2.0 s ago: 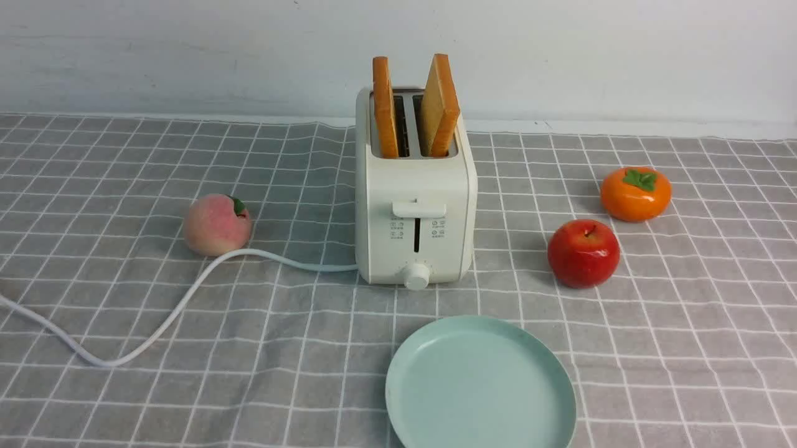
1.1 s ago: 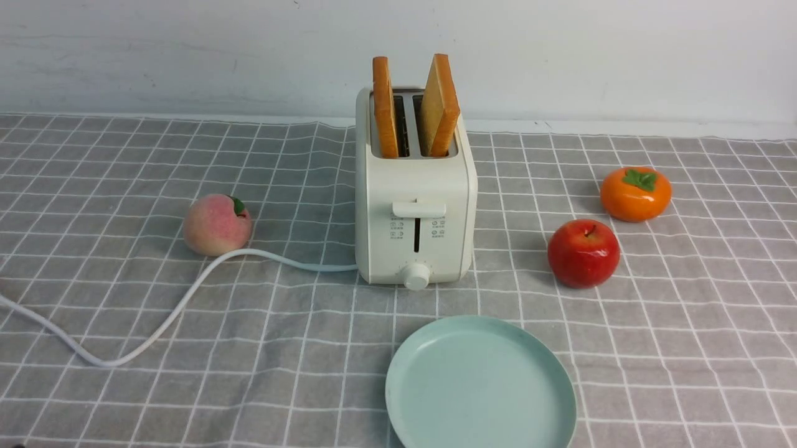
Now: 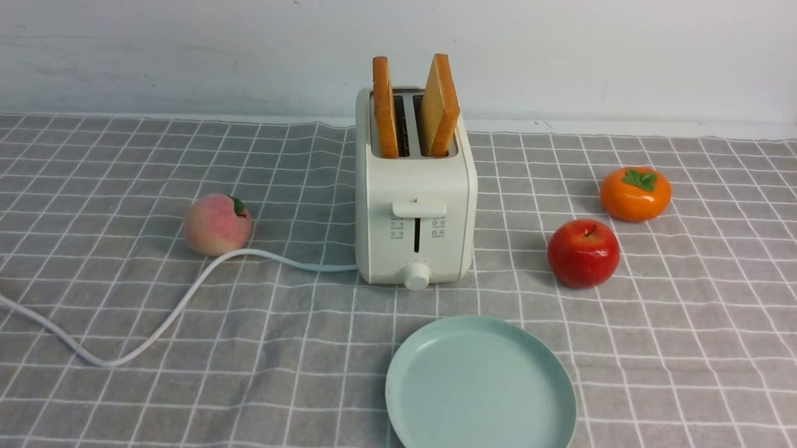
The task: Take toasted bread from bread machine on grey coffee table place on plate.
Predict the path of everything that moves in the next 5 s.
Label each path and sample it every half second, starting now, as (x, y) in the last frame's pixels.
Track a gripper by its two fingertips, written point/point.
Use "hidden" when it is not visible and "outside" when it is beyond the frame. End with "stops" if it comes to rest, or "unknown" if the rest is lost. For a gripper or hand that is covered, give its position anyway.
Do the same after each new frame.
toasted bread slice: (440, 111) (440, 111) (440, 111) (440, 111) (453, 61) (558, 72) (489, 348) (464, 362) (489, 388) stops
robot's left gripper: outside outside/(34, 139) (169, 328)/(201, 316) (170, 332)/(202, 321) (167, 326)/(200, 314) (176, 298)/(207, 286) (205, 304)/(233, 291) (212, 296)/(240, 283) (263, 160)/(298, 151) (341, 105)/(397, 91) (386, 120)/(403, 116)
robot's right gripper: outside outside (535, 178)/(560, 177) (430, 93)/(473, 99) (443, 84)/(453, 85) outside (502, 302)/(511, 308) (471, 324)/(509, 339) (604, 181)/(645, 191) (690, 252)/(747, 242) (699, 262)/(758, 253)

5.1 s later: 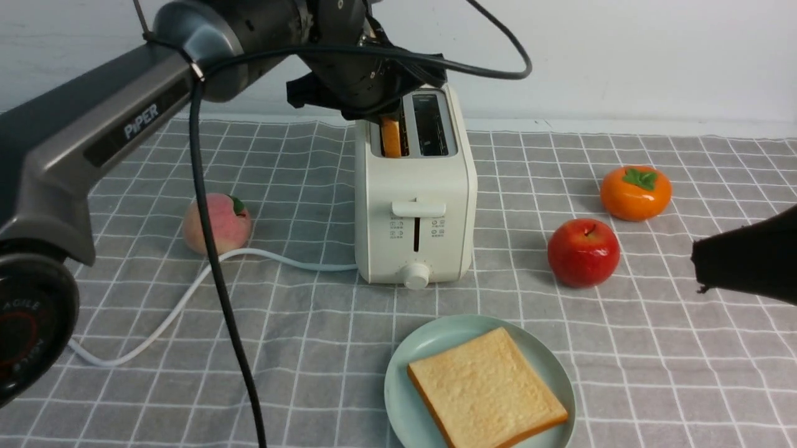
toasted bread slice: (390, 112) (401, 34) (512, 346) (508, 371) (474, 382) stops
robot's left gripper: (389, 113)/(395, 112) outside (465, 324)/(473, 323) (474, 360)/(487, 353) (373, 332)/(424, 323) (297, 312)/(338, 309) outside outside outside outside outside
robot's right gripper: (699, 262)/(758, 253) (702, 268)/(759, 250) (702, 268)/(759, 250) (701, 271)/(757, 253) (710, 312)/(760, 292) outside outside outside stops

